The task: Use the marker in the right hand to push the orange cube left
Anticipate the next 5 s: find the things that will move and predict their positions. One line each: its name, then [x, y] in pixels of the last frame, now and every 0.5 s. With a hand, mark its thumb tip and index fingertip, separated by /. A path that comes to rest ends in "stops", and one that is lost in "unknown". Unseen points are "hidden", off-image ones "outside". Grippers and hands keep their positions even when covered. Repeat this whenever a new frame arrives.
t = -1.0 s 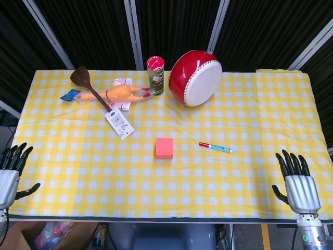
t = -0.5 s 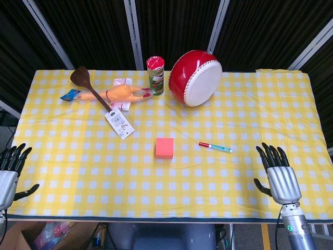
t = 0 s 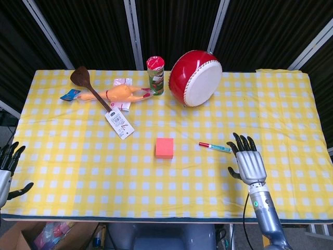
teal marker with red cap: [215, 147] [215, 147] [215, 147] [215, 147] [215, 147] [214, 146] [213, 143] [213, 148] [204, 151] [191, 152] [181, 153]
orange cube: [164, 148] [164, 148] [164, 148] [164, 148] [164, 148] [164, 148] [164, 148] [164, 148] [164, 148] [163, 148] [156, 147]
right robot hand: [229, 168]/[227, 143] [222, 158]/[221, 138] [217, 153]/[218, 141] [220, 153]/[221, 142] [223, 152]/[224, 145] [222, 151]/[224, 146] [222, 147]/[223, 142] [222, 153]/[223, 147] [214, 154]/[214, 149] [200, 155]/[200, 150] [190, 155]/[190, 150]

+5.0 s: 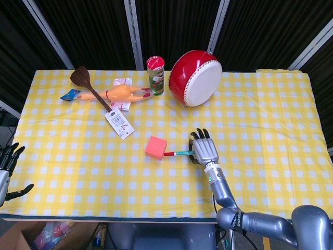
teal marker with red cap: [181, 153] [189, 152] [175, 148] [171, 149] [171, 151] [164, 154] [152, 152] [144, 153] [140, 154] [161, 146] [198, 144]
orange cube: [156, 147] [156, 147] [149, 147] [141, 149] [138, 149] [136, 149] [127, 147] [122, 147] stops
right robot hand: [190, 155]/[190, 150] [199, 155]/[199, 149] [185, 151]/[185, 146] [180, 151]/[180, 146] [180, 154]/[181, 149] [173, 157]/[174, 152] [161, 156]/[162, 150] [154, 156]/[154, 150] [150, 156]/[150, 151] [171, 149]/[172, 144] [208, 147]/[209, 142]

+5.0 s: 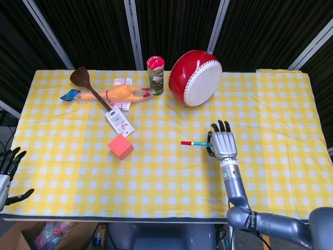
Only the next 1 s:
teal marker with red cap: [198, 144] [214, 149] [215, 156]
right robot hand: [208, 147]/[209, 142] [225, 152]/[225, 146] [231, 154]/[229, 131]

